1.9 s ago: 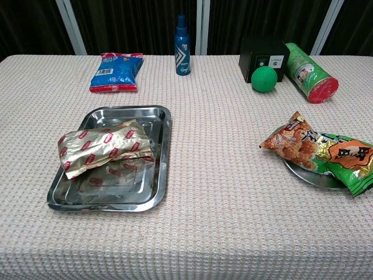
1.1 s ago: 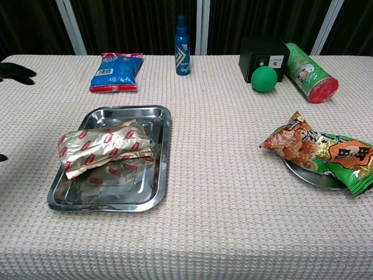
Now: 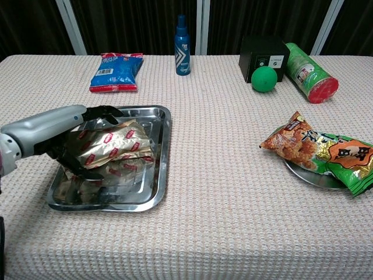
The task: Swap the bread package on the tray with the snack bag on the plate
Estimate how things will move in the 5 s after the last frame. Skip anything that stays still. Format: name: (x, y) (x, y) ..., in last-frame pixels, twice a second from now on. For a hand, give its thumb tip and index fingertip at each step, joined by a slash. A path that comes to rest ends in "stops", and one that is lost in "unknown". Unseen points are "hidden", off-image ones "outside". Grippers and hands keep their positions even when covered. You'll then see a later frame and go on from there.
gold foil bread package: (105, 148) (99, 150) (124, 117) (175, 89) (211, 97) (217, 108) stops
green and orange snack bag: (322, 153) (322, 153) (322, 153) (322, 153) (322, 153) (322, 153) (322, 153) (322, 153) (321, 153) (310, 125) (234, 138)
left robot hand: (103, 177)/(124, 114) (107, 169)/(117, 132) (133, 130)/(139, 96) (183, 100)/(187, 68) (210, 93)/(220, 45) (141, 93)/(157, 31) outside outside outside outside outside
right robot hand: outside outside outside outside outside outside (358, 156)/(356, 76) (334, 167)/(330, 98) (317, 165)/(315, 123) (302, 132)/(300, 99) (231, 145)/(220, 118)

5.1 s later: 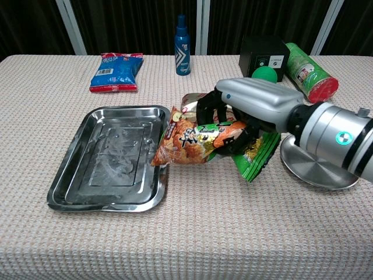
gold foil bread package: (217, 108) (217, 108) (217, 108) (217, 108) (220, 105) (250, 110) (312, 132) (320, 142) stops
green and orange snack bag: (215, 143) (212, 155) (210, 160) stops
left robot hand: outside outside outside outside outside outside outside outside (55, 155)/(90, 67) (155, 174)/(197, 92) (188, 187)/(224, 122)
right robot hand: (214, 150)/(201, 124) (229, 142)/(197, 79) (239, 127)/(207, 61) (228, 127)/(203, 74) (222, 126)/(205, 86) (246, 122)/(237, 88) (306, 145)/(295, 108) (347, 139)/(322, 74) outside outside outside

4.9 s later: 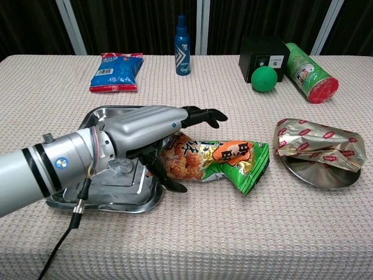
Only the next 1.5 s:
green and orange snack bag: (210, 160) (207, 158) (194, 129) (139, 129)
left robot hand: (186, 190)/(227, 118) (192, 176)/(211, 135) (181, 145)/(191, 109) (123, 144)/(141, 105)

